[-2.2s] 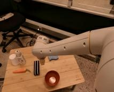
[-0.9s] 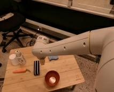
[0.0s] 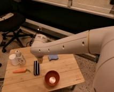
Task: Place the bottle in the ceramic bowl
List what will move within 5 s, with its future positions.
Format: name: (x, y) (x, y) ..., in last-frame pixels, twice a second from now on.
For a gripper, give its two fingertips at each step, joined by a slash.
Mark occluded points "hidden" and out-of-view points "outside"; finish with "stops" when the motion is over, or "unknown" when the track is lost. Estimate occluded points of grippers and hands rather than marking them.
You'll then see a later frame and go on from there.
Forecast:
clear plastic bottle: (21, 58) (21, 58) (21, 58) (21, 58) (21, 58) (21, 58) (20, 58) (19, 61) (19, 65) (20, 65) (20, 65)
orange carrot: (21, 71) (21, 71) (21, 71) (21, 71) (21, 71) (21, 71) (21, 71) (20, 71) (19, 73) (19, 74) (19, 74)
robot's right gripper: (40, 63)/(36, 49) (32, 58)/(26, 46) (26, 54)/(18, 43) (21, 54)/(12, 44) (19, 54)/(10, 45) (20, 55)/(12, 48) (19, 53)/(17, 51) (19, 51)/(18, 51) (20, 52)/(18, 50) (23, 59)/(15, 52) (23, 64)/(15, 56)

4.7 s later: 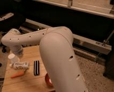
clear plastic bottle: (20, 65) (20, 65) (20, 65) (20, 65) (20, 66) (22, 62) (24, 60) (29, 63) (36, 68) (42, 72) (45, 74)
robot's right gripper: (24, 62)/(14, 54) (22, 66)/(16, 56) (21, 71)/(18, 60) (21, 69)/(18, 58) (23, 69)/(20, 61) (22, 65)/(21, 63) (26, 59)/(25, 58) (30, 62)/(30, 61) (38, 68)/(38, 67) (46, 73)/(45, 70) (48, 79)/(45, 68)

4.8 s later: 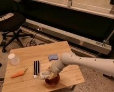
clear plastic bottle: (45, 74) (45, 74) (46, 73) (46, 72) (45, 72) (45, 73) (47, 74) (53, 73) (57, 73) (57, 73) (55, 73)
robot's right gripper: (48, 77)/(46, 69) (49, 79)/(45, 65) (50, 78)/(46, 65) (50, 78)/(47, 66) (50, 76)/(47, 68) (49, 72)/(48, 71) (49, 72)/(49, 72) (58, 71)/(57, 70) (63, 68)/(63, 68) (63, 72)/(60, 67) (63, 74)/(57, 62)

